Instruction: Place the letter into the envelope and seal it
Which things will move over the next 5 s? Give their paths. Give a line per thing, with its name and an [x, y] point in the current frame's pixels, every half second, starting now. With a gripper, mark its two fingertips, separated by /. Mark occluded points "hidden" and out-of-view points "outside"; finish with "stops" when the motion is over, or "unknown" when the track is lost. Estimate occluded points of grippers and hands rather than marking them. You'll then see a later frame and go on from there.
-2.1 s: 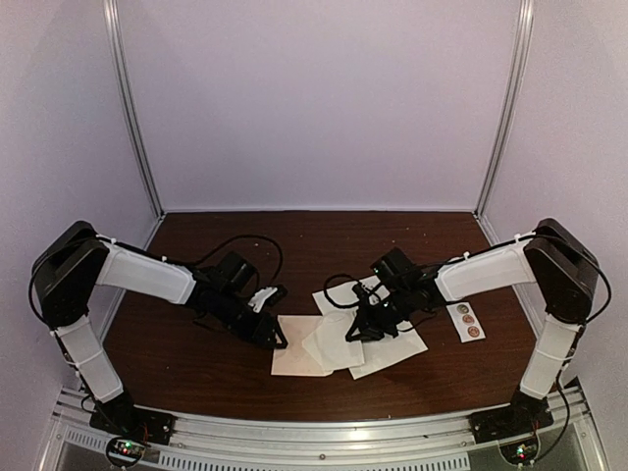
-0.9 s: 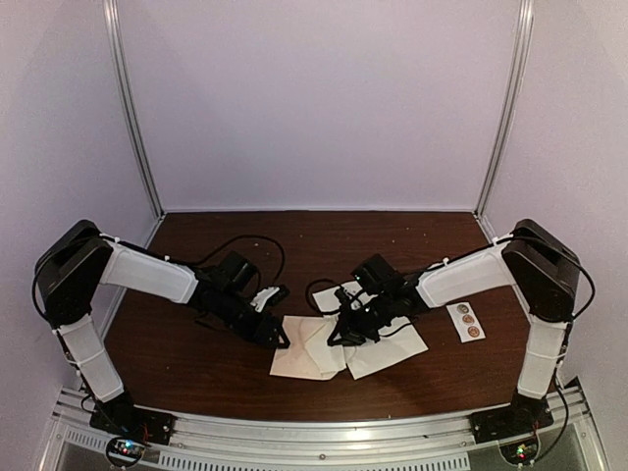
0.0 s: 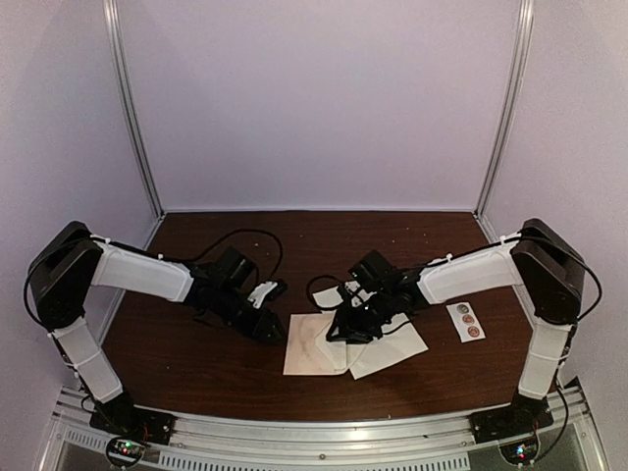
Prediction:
small folded white note: [325, 343] [326, 343] [326, 343] [326, 343] [324, 343] [321, 343] [316, 343] [312, 343] stops
robot's left gripper: [275, 337]/[286, 340] [279, 329]/[290, 331] [281, 338]/[291, 339] [283, 342]/[293, 343] [287, 342]/[296, 343] [288, 342]/[297, 343] [288, 342]/[297, 343] [288, 342]/[297, 343] [288, 341]/[297, 343] [275, 305]/[294, 309] [306, 288]/[326, 291]
robot's right gripper: [328, 338]/[338, 341] [344, 322]/[360, 323] [340, 339]/[351, 340] [337, 342]/[348, 343] [335, 343]/[345, 344] [331, 343]/[341, 344] [326, 342]/[336, 343] [321, 342]/[330, 344] [319, 342]/[328, 344] [326, 318]/[348, 318] [391, 312]/[413, 316]

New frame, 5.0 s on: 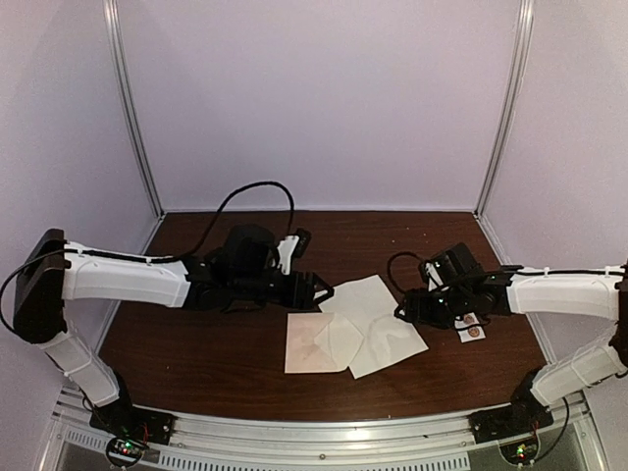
white and tan letter sheet: [369, 325] [369, 325] [369, 325] [369, 324] [368, 323] [369, 323] [375, 316] [380, 288] [376, 266] [373, 263] [377, 268]
robot's left gripper: [313, 290]/[332, 293] [376, 321]/[391, 325] [381, 335]/[394, 339] [379, 339]/[392, 343] [379, 339]/[392, 343] [380, 339]/[392, 344] [359, 296]/[374, 301] [335, 260]/[352, 267] [352, 254]/[383, 277] [348, 273]/[365, 288] [360, 275]/[360, 276]
robot's right gripper: [395, 314]/[416, 319] [415, 332]/[434, 338] [418, 340]/[433, 346] [415, 339]/[428, 345] [404, 335]/[416, 343] [403, 336]/[412, 341] [411, 330]/[413, 331] [402, 286]/[403, 287] [382, 248]/[383, 249] [378, 246]/[379, 248] [376, 244]/[379, 249]

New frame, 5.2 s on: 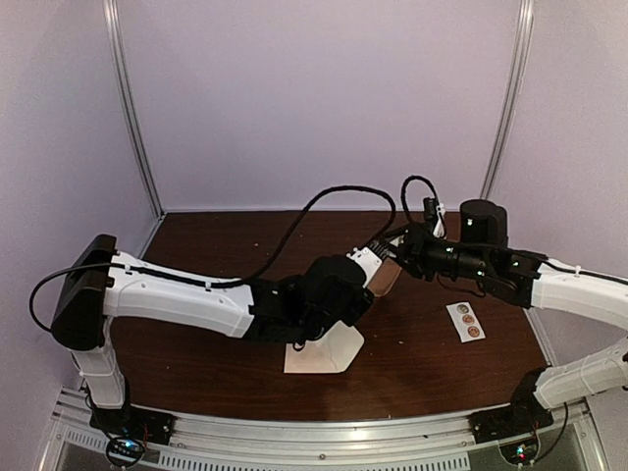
white and tan letter sheet: [378, 270] [382, 260] [361, 274] [356, 296] [360, 308] [365, 305] [386, 291] [384, 297] [361, 306] stops
robot's left gripper: [359, 276]/[359, 277] [347, 260]/[348, 260] [327, 272]/[327, 272] [320, 287]/[320, 287] [317, 293]/[317, 293] [314, 293]/[315, 294] [282, 242]/[292, 256] [287, 214]/[302, 224] [336, 253]/[336, 271] [344, 280]/[344, 292] [344, 291]/[344, 291]
robot's right gripper: [379, 237]/[386, 249] [415, 206]/[433, 221] [413, 234]/[437, 228] [394, 258]/[413, 247] [385, 287]/[394, 279] [388, 294]/[389, 293] [408, 261]/[408, 261] [385, 260]/[385, 260] [363, 266]/[363, 266] [358, 268]/[358, 268] [360, 264]/[361, 263]

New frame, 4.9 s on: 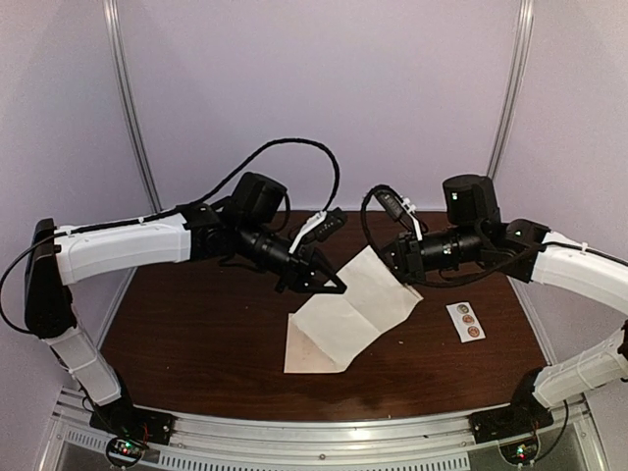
white and tan letter sheet: [357, 307] [354, 305] [354, 305] [360, 301] [376, 290] [378, 287] [379, 286] [380, 285] [376, 288] [372, 291] [362, 294]
robot's left gripper: [344, 290]/[344, 291] [343, 291]/[343, 291] [343, 291]/[343, 292] [338, 289]/[338, 299] [323, 288]/[324, 289] [320, 291]/[321, 299] [320, 293]/[320, 298] [322, 291]/[323, 301] [335, 289]/[336, 295] [341, 291]/[341, 291] [338, 285]/[338, 285]
robot's right gripper: [359, 266]/[359, 266] [383, 231]/[392, 222] [353, 268]/[358, 263] [365, 250]/[365, 250] [377, 249]/[377, 249] [378, 245]/[378, 245] [379, 245]/[379, 245] [380, 241]/[380, 241] [373, 249]/[373, 249] [369, 252]/[370, 251] [366, 264]/[372, 258]

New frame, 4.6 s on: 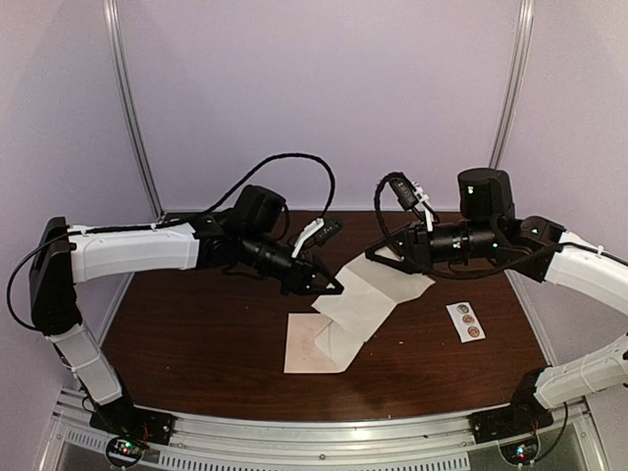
white and tan letter sheet: [371, 291] [359, 295] [348, 297] [340, 287] [333, 276] [332, 275] [341, 275] [344, 276] [333, 278] [332, 263] [329, 244]
robot's left gripper: [341, 290]/[341, 290] [336, 283]/[336, 283] [334, 283]/[335, 283] [317, 258]/[317, 258] [312, 256]/[312, 256] [311, 258]/[311, 258] [291, 225]/[294, 238] [290, 222]/[294, 240] [309, 261]/[309, 266] [310, 259]/[310, 259] [301, 235]/[301, 235]
robot's right gripper: [367, 253]/[371, 249] [361, 275]/[368, 269] [343, 286]/[351, 279] [381, 244]/[390, 235] [364, 262]/[367, 258] [361, 262]/[361, 262] [368, 259]/[368, 259] [364, 258]/[364, 258] [356, 265]/[356, 265] [359, 257]/[365, 252] [359, 256]/[363, 252]

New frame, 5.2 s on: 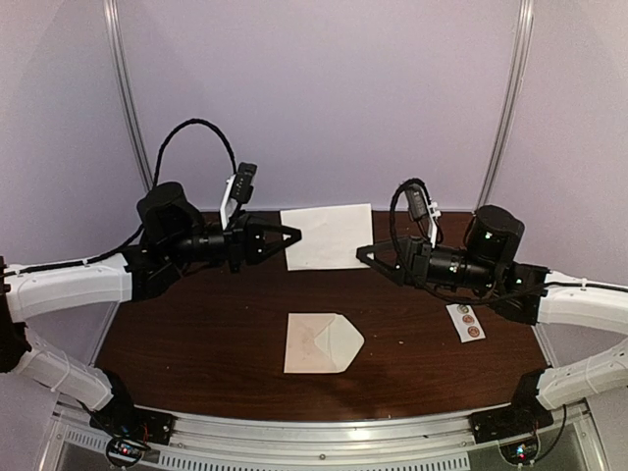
white and tan letter sheet: [328, 237] [328, 243] [336, 259] [322, 298] [318, 305] [318, 279] [319, 257] [320, 250] [324, 255] [346, 267] [360, 301]
robot's left gripper: [300, 234]/[300, 234] [294, 228]/[296, 238] [274, 212]/[287, 231] [317, 277]/[319, 293] [321, 292]/[321, 292] [309, 255]/[309, 255] [303, 230]/[303, 230] [305, 231]/[305, 231] [306, 235]/[307, 238] [294, 261]/[303, 264] [276, 311]/[286, 311]
robot's right gripper: [357, 253]/[359, 251] [356, 257]/[356, 257] [363, 264]/[363, 264] [345, 299]/[345, 299] [346, 303]/[346, 303] [362, 269]/[382, 256] [345, 254]/[354, 248] [331, 245]/[332, 243] [331, 245]/[331, 245] [353, 255]/[353, 255] [368, 291]/[368, 291]

